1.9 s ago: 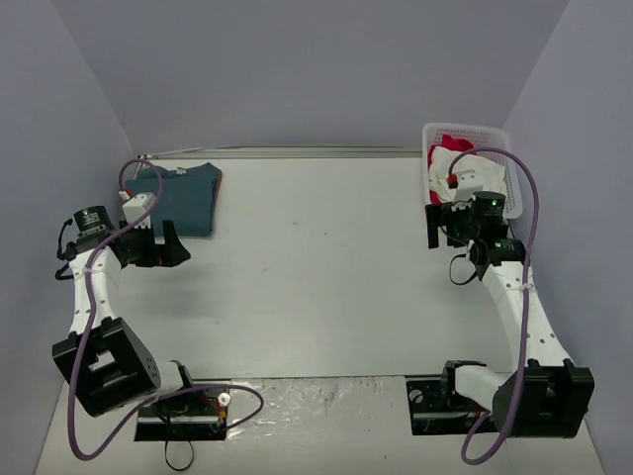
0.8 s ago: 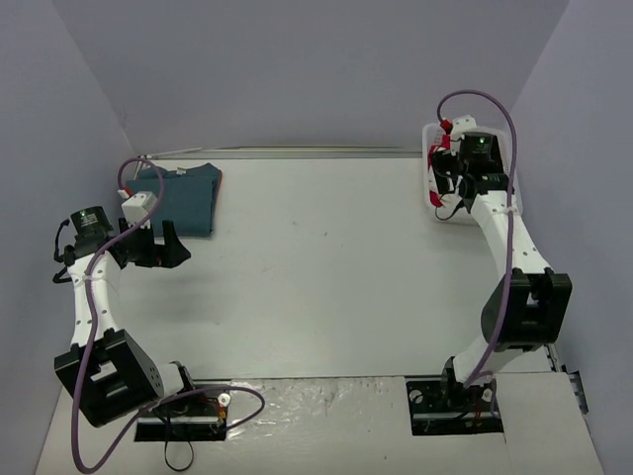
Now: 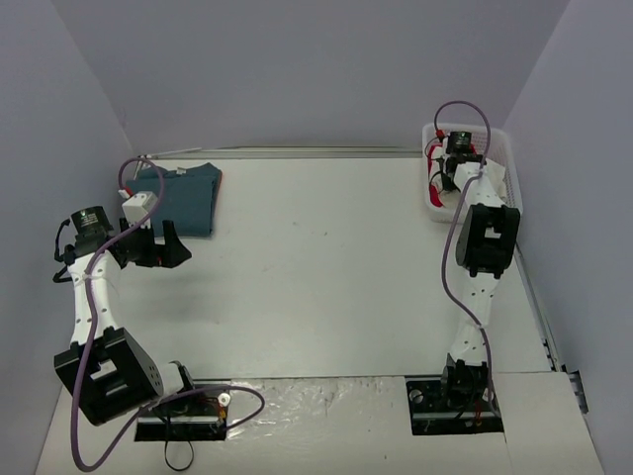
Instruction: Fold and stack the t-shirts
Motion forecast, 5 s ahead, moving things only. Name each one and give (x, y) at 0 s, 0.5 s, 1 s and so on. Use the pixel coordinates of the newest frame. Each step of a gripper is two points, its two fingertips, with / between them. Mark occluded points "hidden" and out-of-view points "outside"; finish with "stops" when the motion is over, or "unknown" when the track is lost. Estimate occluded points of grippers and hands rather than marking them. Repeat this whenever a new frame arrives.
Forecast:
white t-shirt: (469, 178) (458, 185) (353, 221) (332, 257) (325, 271) (325, 271) (325, 271) (325, 271) (325, 271) (325, 269) (341, 249)
white plastic basket: (471, 172) (462, 183) stops
red t-shirt: (458, 172) (449, 184) stops
robot's left gripper: (163, 253)/(190, 255) (163, 253)/(190, 255) (161, 251)/(189, 254) (162, 250)/(189, 254) (162, 251)/(190, 255) (164, 252)/(191, 256) (165, 253)/(191, 257) (175, 255)/(200, 262) (188, 256)/(212, 266) (191, 255)/(215, 266) (215, 228)/(235, 244)
robot's right gripper: (452, 187)/(453, 187) (459, 170)/(461, 169) (373, 194)/(400, 166) (396, 218)/(405, 210) (392, 233)/(395, 232) (402, 223)/(405, 221) (408, 226)/(412, 224) (385, 245)/(396, 235) (363, 277)/(370, 268) (365, 249)/(365, 249) (386, 190)/(386, 190)

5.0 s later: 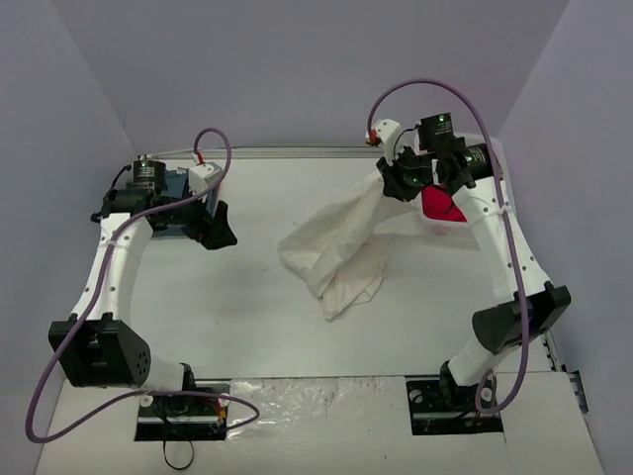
white t-shirt: (342, 247) (350, 238) (345, 244) (340, 253) (340, 252) (340, 253) (340, 253) (331, 255) (324, 258) stops
robot's left gripper: (218, 227)/(238, 243) (276, 234)/(294, 247) (231, 193)/(256, 201) (240, 212)/(263, 226) (273, 207)/(291, 223) (299, 202)/(309, 219) (315, 211)/(315, 212) (281, 205)/(282, 205) (274, 227)/(274, 227) (270, 235)/(270, 236) (267, 237)/(268, 237)
robot's right gripper: (386, 192)/(386, 192) (385, 175)/(385, 175) (366, 187)/(366, 186) (299, 197)/(299, 196) (303, 195)/(303, 195) (303, 198)/(304, 198) (304, 204)/(306, 200) (356, 215)/(373, 189) (376, 274)/(384, 265) (376, 278)/(383, 271) (375, 277)/(375, 277)

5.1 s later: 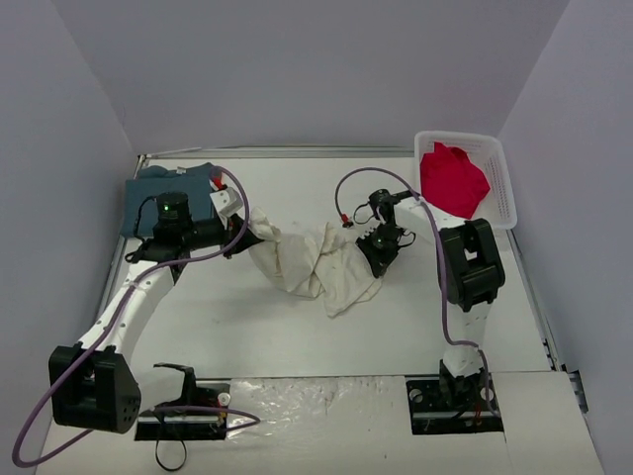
white t-shirt: (319, 261) (315, 238) (315, 234) (319, 245) (321, 235) (329, 230) (332, 235) (351, 260) (347, 264) stops
robot's left gripper: (264, 236)/(264, 237) (234, 218)/(235, 219) (225, 224)/(226, 225) (225, 232)/(226, 233) (218, 235)/(219, 235) (217, 254)/(217, 255) (217, 284)/(218, 287) (216, 278)/(226, 310) (265, 272)/(270, 304) (303, 291)/(301, 323) (321, 299)/(318, 321)
robot's right gripper: (376, 277)/(376, 277) (392, 217)/(392, 217) (407, 202)/(408, 201) (405, 205)/(405, 205) (414, 164)/(414, 164) (422, 138)/(422, 138) (427, 136)/(427, 136) (421, 177)/(421, 177) (411, 188)/(411, 188) (409, 193)/(409, 193) (410, 197)/(410, 197)

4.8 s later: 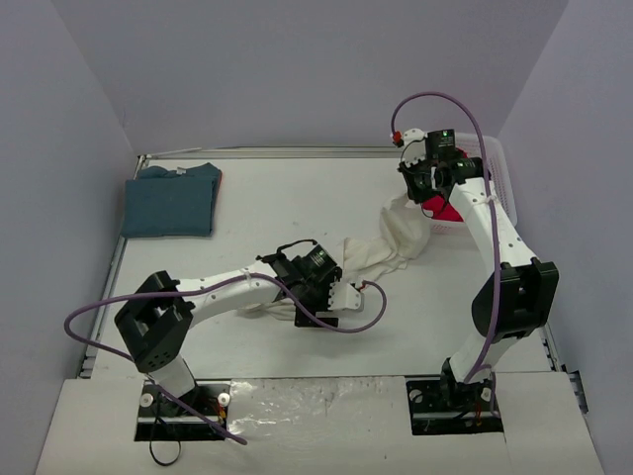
white t-shirt: (346, 265) (346, 265) (345, 266) (344, 269) (344, 271) (343, 271) (339, 272) (309, 243) (308, 227) (309, 252) (320, 261)
robot's left gripper: (318, 292)/(315, 322) (327, 302)/(325, 317) (331, 303)/(329, 319) (336, 311)/(336, 312) (330, 315)/(330, 315) (325, 313)/(325, 313) (293, 269)/(293, 269) (224, 198)/(224, 198) (194, 184)/(194, 184) (177, 218)/(177, 218) (195, 211)/(195, 211)
robot's right gripper: (410, 196)/(410, 196) (410, 198)/(410, 198) (410, 202)/(410, 202) (409, 206)/(409, 206) (408, 208)/(408, 208) (409, 211)/(409, 211) (409, 210)/(409, 210) (413, 153)/(413, 153) (451, 141)/(451, 141) (461, 197)/(461, 197) (426, 173)/(426, 173)

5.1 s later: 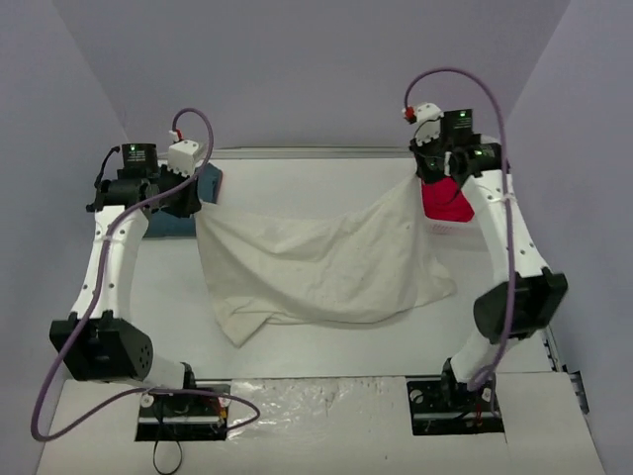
white t-shirt: (321, 262) (302, 171) (317, 251) (310, 262) (309, 262) (309, 261) (310, 258) (324, 237) stops
robot's left gripper: (198, 207)/(198, 207) (180, 143)/(180, 143) (176, 261)/(196, 288) (192, 250)/(207, 268) (210, 236)/(210, 236) (208, 245)/(208, 245) (207, 244)/(207, 244) (209, 246)/(209, 246) (211, 248)/(211, 248) (213, 247)/(213, 247) (227, 271)/(230, 274)
robot's right gripper: (419, 173)/(419, 173) (440, 107)/(440, 107) (456, 244)/(490, 220) (430, 223)/(446, 209) (388, 206)/(388, 206) (360, 204)/(360, 204) (370, 196)/(370, 196) (393, 183)/(393, 183) (388, 181)/(390, 180) (383, 166)/(397, 157) (425, 253)/(435, 248)

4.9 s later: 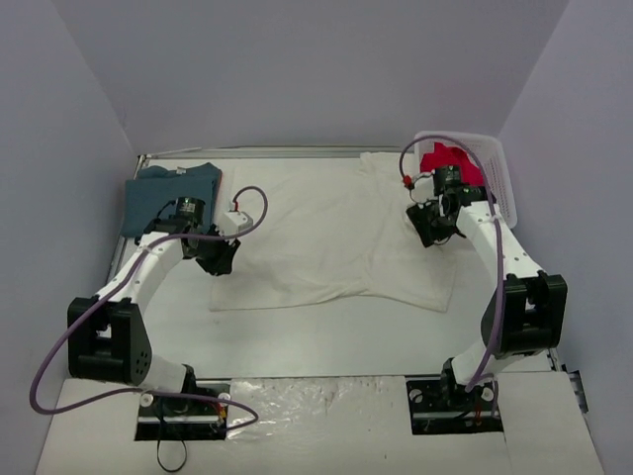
robot's left gripper: (227, 269)/(230, 272) (226, 269)/(228, 271) (225, 269)/(227, 271) (225, 269)/(227, 271) (228, 294)/(230, 296) (226, 296)/(228, 299) (225, 297)/(226, 300) (225, 301)/(227, 307) (214, 305)/(217, 313) (215, 312)/(218, 321) (214, 310)/(214, 310)
robot's right gripper: (424, 245)/(436, 238) (413, 238)/(417, 236) (410, 235)/(414, 233) (422, 232)/(426, 230) (425, 261)/(430, 258) (420, 274)/(424, 271) (419, 271)/(424, 268) (422, 271)/(427, 268) (424, 271)/(429, 268) (424, 271)/(429, 268) (428, 270)/(434, 267)

